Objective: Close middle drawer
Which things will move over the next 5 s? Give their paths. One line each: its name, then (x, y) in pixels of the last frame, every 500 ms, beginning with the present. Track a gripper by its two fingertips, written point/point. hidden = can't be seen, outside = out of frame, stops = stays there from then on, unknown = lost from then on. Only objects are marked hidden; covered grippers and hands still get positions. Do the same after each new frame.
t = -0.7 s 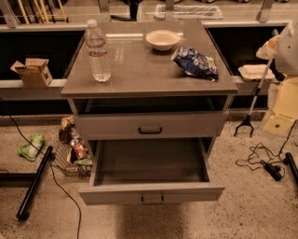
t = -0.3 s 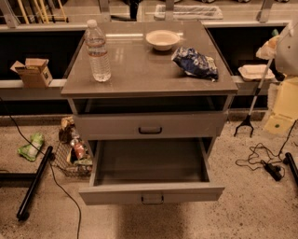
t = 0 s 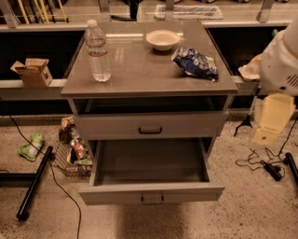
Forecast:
robot gripper: (260, 145)/(247, 70) (234, 170)/(223, 103) (221, 183)/(210, 119) (214, 190)/(202, 126) (209, 197)/(195, 135) (204, 203)/(189, 144) (200, 209)/(183, 154) (197, 214)/(183, 170) (194, 218)/(183, 187) (190, 218)/(184, 203) (189, 214)/(186, 208)

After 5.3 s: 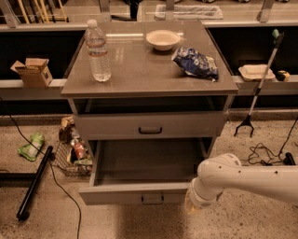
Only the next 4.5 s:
gray drawer with black handle: (151, 171) (151, 171) (151, 171) (151, 169) (151, 167) (151, 163) (150, 155) (150, 149) (150, 148) (150, 147)
robot gripper: (189, 213)/(187, 208) (189, 210)/(187, 205) (189, 207)/(187, 202) (189, 207)/(183, 197) (188, 208)/(180, 192) (190, 210)/(176, 183) (187, 202)/(174, 174) (181, 188)/(174, 170) (181, 178)/(178, 167) (188, 186)/(179, 158)

